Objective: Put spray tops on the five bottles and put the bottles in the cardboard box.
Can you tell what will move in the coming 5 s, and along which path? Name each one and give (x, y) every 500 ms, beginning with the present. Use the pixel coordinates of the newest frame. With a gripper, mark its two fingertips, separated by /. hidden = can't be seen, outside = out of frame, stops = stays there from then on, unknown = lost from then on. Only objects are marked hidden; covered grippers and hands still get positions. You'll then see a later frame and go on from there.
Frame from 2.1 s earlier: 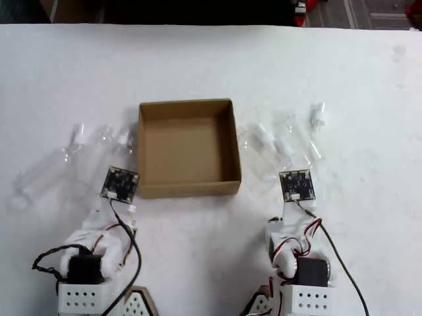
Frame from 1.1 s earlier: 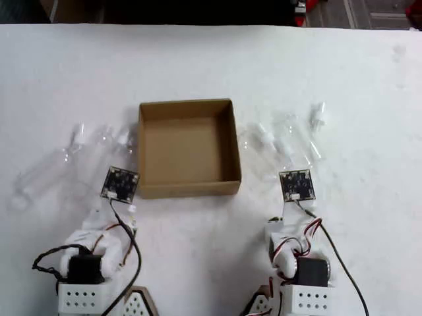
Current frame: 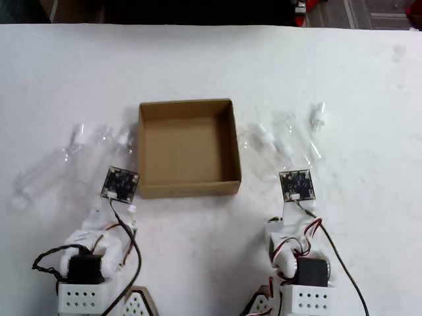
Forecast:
left gripper: (117, 192)/(123, 194) (117, 192)/(123, 194) (117, 192)/(123, 194) (117, 192)/(123, 194) (104, 189)/(109, 190) (81, 183)/(86, 184) (84, 171)/(90, 172) (91, 161)/(96, 163) (92, 151)/(98, 154) (94, 142)/(100, 145) (79, 135)/(93, 144)
right gripper: (286, 196)/(292, 196) (286, 196)/(292, 196) (286, 196)/(292, 196) (286, 196)/(292, 196) (286, 194)/(292, 193) (286, 190)/(293, 189) (286, 190)/(293, 189) (258, 167)/(268, 165) (239, 166)/(249, 162) (220, 165)/(230, 159) (217, 166)/(226, 160)

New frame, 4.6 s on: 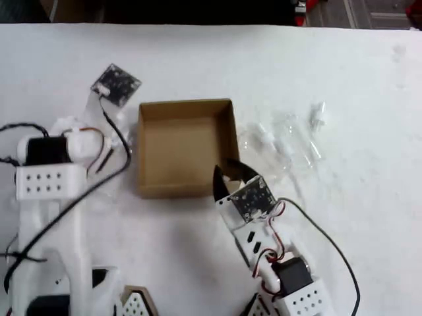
left gripper: (94, 140)/(100, 144) (76, 133)/(91, 144) (59, 128)/(81, 143) (52, 127)/(76, 142) (55, 137)/(79, 152) (52, 141)/(77, 155) (49, 145)/(76, 158) (48, 155)/(76, 165) (49, 163)/(78, 171) (50, 166)/(79, 173) (52, 168)/(80, 175)

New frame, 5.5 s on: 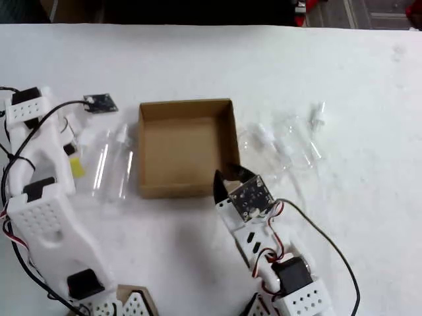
clear plastic bottle: (50, 179) (50, 156) (55, 129) (111, 119) (151, 115) (157, 112) (157, 117) stops
clear plastic bottle: (98, 163) (92, 163) (88, 163) stops
left gripper: (55, 169)/(80, 177) (56, 137)/(74, 145) (61, 98)/(73, 104) (101, 73)/(116, 71) (134, 75)/(149, 74) (145, 81)/(160, 82) (152, 90)/(166, 91) (151, 89)/(165, 90) (148, 85)/(163, 87) (148, 86)/(168, 89) (148, 88)/(175, 92)
right gripper: (217, 169)/(227, 163) (217, 169)/(227, 163) (217, 169)/(227, 163) (228, 163)/(239, 157) (260, 148)/(271, 145) (276, 140)/(288, 140) stops

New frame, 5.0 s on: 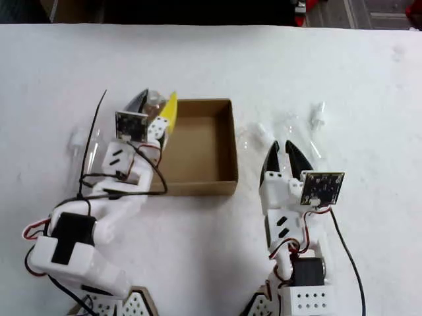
clear plastic bottle: (88, 163) (88, 163) (88, 163) (89, 163) (89, 163) (90, 163) (92, 163) (93, 163) (91, 163) (99, 161) (98, 157)
left gripper: (148, 88)/(175, 92) (129, 72)/(160, 74) (48, 93)/(83, 84) (59, 107)/(91, 100) (70, 120)/(100, 116) (81, 134)/(108, 132) (83, 138)/(110, 137) (85, 141)/(109, 140) (92, 140)/(103, 141) (102, 138)/(116, 138) (101, 132)/(113, 132)
right gripper: (276, 140)/(288, 140) (276, 140)/(288, 140) (276, 140)/(288, 140) (271, 141)/(283, 140) (267, 142)/(278, 140) (262, 144)/(273, 141) stops

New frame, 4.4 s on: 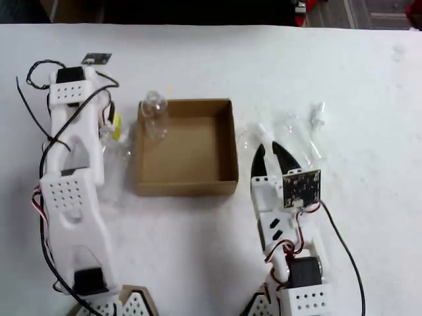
clear plastic bottle: (100, 161) (98, 157) (97, 154) (97, 153) (94, 139) hidden hidden hidden (127, 138) (144, 133) (152, 133)
left gripper: (103, 139)/(116, 140) (101, 133)/(113, 134) (99, 127)/(111, 128) (99, 125)/(110, 126) (97, 108)/(110, 108) (102, 110)/(116, 111) (108, 116)/(125, 119) (106, 120)/(125, 125) (111, 117)/(130, 120) (130, 118)/(148, 120) (141, 121)/(158, 123)

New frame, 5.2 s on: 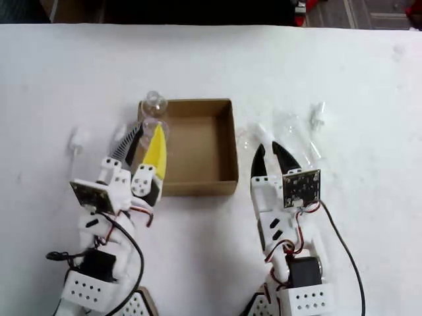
clear plastic bottle: (153, 133) (168, 127) (182, 120) (195, 114) (185, 120) (182, 123) stops
left gripper: (142, 121)/(160, 123) (161, 110)/(177, 112) (179, 99)/(193, 101) (194, 88)/(208, 90) (182, 97)/(196, 99) (178, 102)/(192, 104) (175, 102)/(189, 104) (172, 106)/(186, 108) (172, 107)/(186, 109) (171, 104)/(186, 106) (173, 103)/(191, 104)

